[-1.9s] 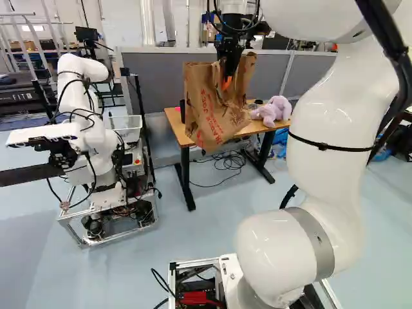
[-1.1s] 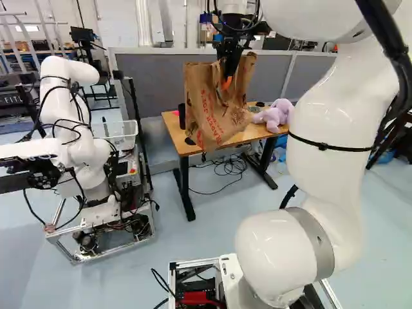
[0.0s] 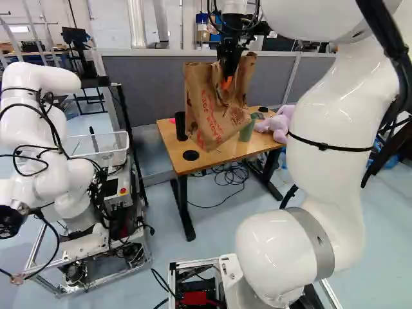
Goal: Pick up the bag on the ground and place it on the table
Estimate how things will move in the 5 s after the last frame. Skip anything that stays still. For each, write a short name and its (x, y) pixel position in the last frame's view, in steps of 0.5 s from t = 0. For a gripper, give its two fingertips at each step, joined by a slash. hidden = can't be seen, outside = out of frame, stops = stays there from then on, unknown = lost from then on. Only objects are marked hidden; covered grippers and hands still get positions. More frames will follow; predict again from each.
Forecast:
brown paper bag: (217, 102) (217, 102) (217, 102) (217, 102) (217, 102) (217, 102) (217, 102) (220, 100) (222, 98) stops

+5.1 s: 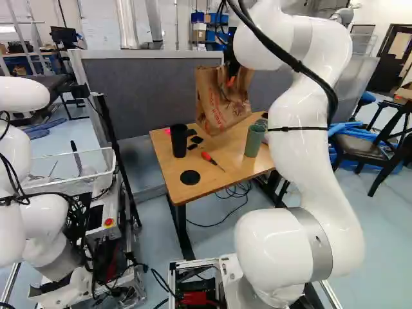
brown paper bag: (223, 99) (223, 102) (222, 106) (221, 109) (221, 112) (222, 112) (223, 113) stops
robot's right gripper: (228, 87)/(228, 87) (227, 92)/(227, 92) (227, 91)/(228, 91) (226, 96)/(226, 96) (224, 101)/(225, 101) (226, 100)/(226, 101) (227, 100)/(227, 100) (227, 101)/(227, 101) (223, 98)/(231, 104) (222, 92)/(235, 101) (222, 85)/(236, 95)

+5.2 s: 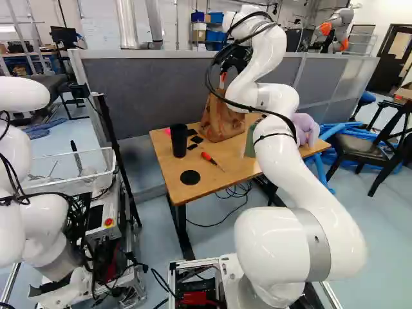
brown paper bag: (225, 114) (225, 114) (225, 114) (225, 114) (225, 112) (232, 108) (237, 107) (240, 106) stops
robot's right gripper: (223, 83)/(236, 93) (224, 76)/(237, 87) (224, 73)/(237, 85) (224, 73)/(237, 85) (224, 73)/(237, 85) (224, 73)/(237, 85) (224, 73)/(237, 85) (224, 73)/(237, 85) (223, 73)/(237, 85) stops

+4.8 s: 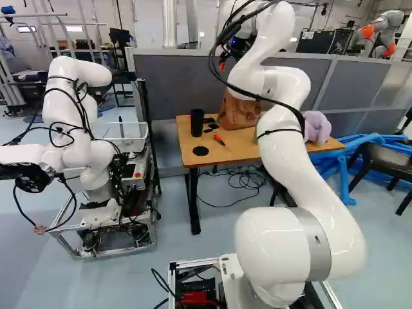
robot's right gripper: (221, 72)/(236, 85) (220, 73)/(235, 85) (217, 74)/(234, 87) (215, 79)/(233, 91) (214, 85)/(233, 97) (213, 94)/(234, 104) (212, 105)/(235, 112) (212, 117)/(237, 121) (212, 127)/(239, 129) (213, 134)/(240, 134) (213, 138)/(241, 137)

